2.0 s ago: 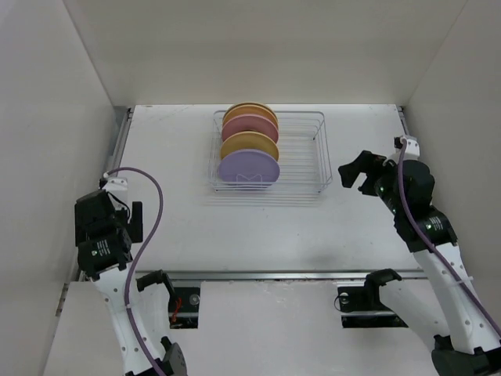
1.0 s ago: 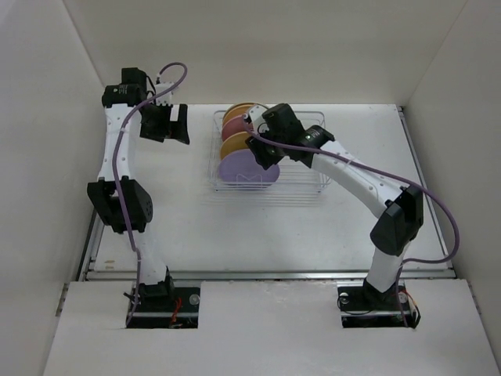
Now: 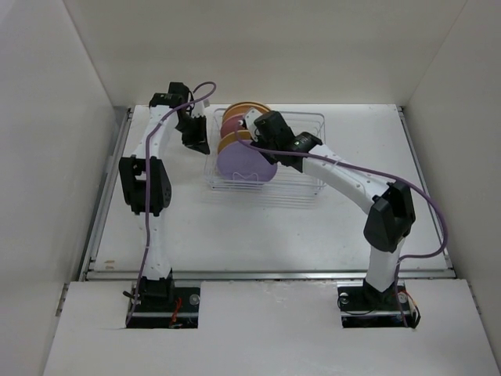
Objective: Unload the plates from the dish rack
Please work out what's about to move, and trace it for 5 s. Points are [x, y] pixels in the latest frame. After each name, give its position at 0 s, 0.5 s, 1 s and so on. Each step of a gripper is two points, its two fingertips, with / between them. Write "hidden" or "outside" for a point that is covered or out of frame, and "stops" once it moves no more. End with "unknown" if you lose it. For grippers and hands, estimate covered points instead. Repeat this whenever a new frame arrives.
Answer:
purple plate: [247, 164] [251, 144] [249, 211] [245, 235] stops
small yellow patterned plate with dark rim: hidden [247, 165] [247, 165] [247, 165] [247, 165] [247, 165] [250, 165] [247, 165] [242, 161] [252, 135] [294, 226]
robot's right gripper: [271, 149]/[271, 149] [287, 130]/[287, 130] [272, 205]/[272, 205] [271, 224]/[272, 224] [255, 201]/[269, 194] [247, 160]/[259, 153] [253, 162]/[265, 154] [251, 145]/[264, 136] [257, 153]/[258, 153] [271, 135]/[272, 134] [312, 233]/[313, 233]

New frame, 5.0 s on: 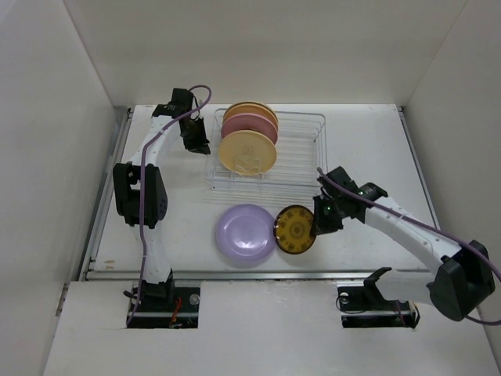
small yellow patterned plate with dark rim: [295, 230] [301, 224] [307, 226] stops
large pale orange plate: [247, 153] [247, 155] [247, 156] [247, 156] [247, 153] [249, 150] [253, 157] [252, 204] [246, 234] stops
small teal patterned plate: hidden hidden hidden hidden hidden hidden hidden [252, 150] [251, 148] [247, 142] [245, 139]
small yellow patterned plate with dark rim: hidden hidden hidden hidden hidden hidden hidden [251, 146] [250, 144] [247, 138] [246, 135]
pink plate: [249, 134] [248, 136] [247, 137] [247, 137] [248, 136] [250, 134] [250, 134] [250, 134] [249, 132] [247, 125] [246, 122]
white wire dish rack: [268, 154] [268, 155] [268, 155] [268, 155] [270, 153] [272, 150] [272, 150] [272, 150] [271, 149] [265, 145] [263, 143]
robot's left gripper: [209, 153]/[210, 153] [207, 157]/[208, 156] [206, 158]/[208, 158] [205, 145]/[222, 151] [223, 137]/[225, 138] [221, 132]/[223, 133] [223, 117]/[225, 118] [223, 205]/[224, 206] [225, 215]/[226, 216] [221, 202]/[231, 209] [215, 139]/[225, 146]
robot's right gripper: [312, 233]/[313, 233] [317, 232]/[318, 232] [322, 236]/[326, 239] [322, 235]/[335, 242] [322, 224]/[336, 232] [322, 221]/[336, 229] [321, 200]/[340, 209] [326, 141]/[345, 149] [323, 145]/[334, 148] [318, 148]/[318, 148] [320, 145]/[320, 145]

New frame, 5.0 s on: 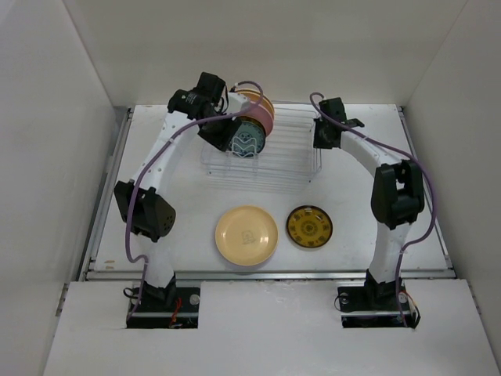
robot's left gripper: [215, 142]/[225, 149] [221, 129]/[230, 136] [225, 122]/[234, 128] [196, 126]/[212, 129] [206, 146]/[209, 146] stops
robot's right gripper: [320, 146]/[320, 146] [322, 143]/[323, 143] [321, 133]/[338, 130] [257, 127]/[268, 119] [253, 137]/[262, 130] [253, 133]/[264, 126] [253, 134]/[260, 130] [256, 140]/[259, 138] [253, 123]/[265, 116] [256, 129]/[263, 126] [253, 137]/[264, 132]

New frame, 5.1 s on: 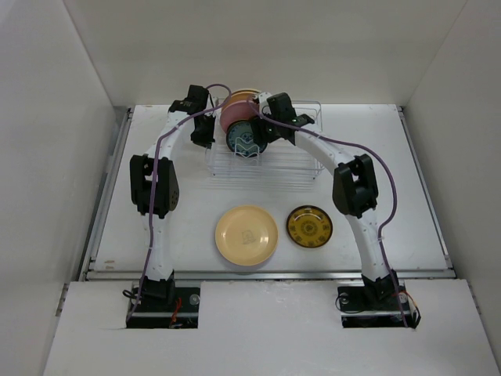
small yellow patterned plate with dark rim: [309, 226] [309, 226] [309, 226] [309, 226] [309, 226] [309, 226] [309, 226] [309, 226] [309, 227] [313, 237] hidden
small teal patterned plate: [247, 139] [247, 139] [247, 139] [246, 138] [246, 131] [250, 122] [266, 148] [290, 186] [313, 224] [315, 239] [316, 239]
robot's right gripper: [254, 141]/[266, 135] [257, 139]/[267, 135] [259, 145]/[269, 141] [255, 138]/[263, 134] [257, 137]/[257, 137] [268, 126]/[268, 126] [277, 134]/[277, 134] [314, 224]/[314, 224] [320, 235]/[323, 238] [322, 210]/[341, 222] [323, 195]/[343, 204]

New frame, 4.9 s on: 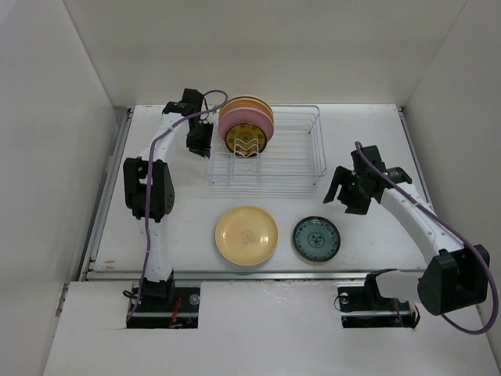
small yellow patterned plate with dark rim: [246, 140] [246, 140] [246, 140] [247, 136] [245, 122] [261, 145] [287, 188] [312, 237] [317, 229] [316, 239] [316, 239]
robot's left gripper: [204, 155]/[209, 155] [225, 133]/[234, 142] [231, 121]/[243, 133] [233, 130]/[235, 132] [231, 122]/[233, 124] [237, 121]/[239, 122] [270, 186]/[271, 187] [294, 229]/[296, 230] [302, 220]/[304, 222] [291, 214]/[306, 229] [261, 181]/[280, 198]
robot's right gripper: [325, 201]/[345, 210] [308, 178]/[328, 183] [300, 177]/[320, 180] [294, 182]/[315, 183] [291, 185]/[311, 186] [290, 180]/[312, 181] [347, 142]/[371, 157] [364, 158]/[387, 175] [356, 166]/[379, 182] [352, 167]/[376, 182] [341, 164]/[366, 176]

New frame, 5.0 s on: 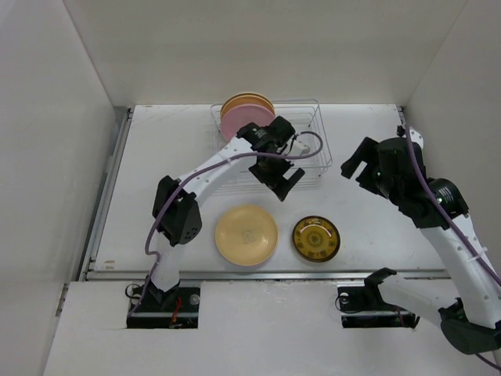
pink plate: [248, 125] [248, 125] [247, 125] [245, 124] [247, 125] [246, 120] [250, 121] [252, 107] [248, 109] [242, 206] [244, 226]
robot's left gripper: [265, 182]/[284, 200] [186, 143]/[216, 152] [190, 141]/[213, 142] [212, 153]/[215, 153] stops
robot's right gripper: [344, 165]/[368, 177] [298, 133]/[324, 138] [263, 118]/[282, 112] [265, 115]/[268, 114] [260, 116]/[270, 112] [270, 116]/[270, 116] [274, 119]/[274, 119] [280, 105]/[281, 105] [276, 106]/[277, 106] [266, 191]/[266, 191] [264, 218]/[273, 209]

